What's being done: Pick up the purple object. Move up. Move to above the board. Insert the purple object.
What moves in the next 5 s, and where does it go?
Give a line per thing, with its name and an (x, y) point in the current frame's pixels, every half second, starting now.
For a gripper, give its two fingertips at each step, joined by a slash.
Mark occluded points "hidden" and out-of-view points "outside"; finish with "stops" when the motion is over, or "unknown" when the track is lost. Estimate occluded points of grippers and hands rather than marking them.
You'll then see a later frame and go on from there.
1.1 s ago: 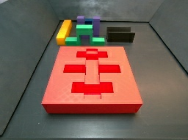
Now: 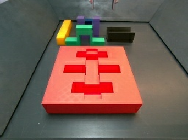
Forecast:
purple U-shaped block: (88, 28) (88, 28) (88, 28) (88, 28) (90, 28) (91, 28) (91, 27) (90, 19) (89, 2) hidden hidden
gripper: (112, 9)/(93, 9) (111, 15)/(93, 14) (108, 20)/(90, 19) (107, 26)/(89, 25) (101, 25)/(93, 25) (102, 25)/(94, 25) (103, 26)/(95, 26) (103, 17)/(94, 17) outside outside outside

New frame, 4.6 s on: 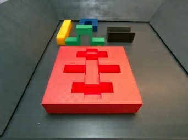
purple U-shaped block: hidden hidden (79, 1) (84, 17) (89, 36) (91, 51) (93, 65) (95, 72) (96, 73) (95, 73) (94, 75)
gripper: outside outside outside (113, 6)/(94, 6) (118, 46)/(100, 46) (117, 63)/(98, 64) (120, 67)/(102, 68) (118, 68)/(101, 69) (121, 68)/(104, 69) (119, 70)/(102, 70) (115, 71)/(98, 72)

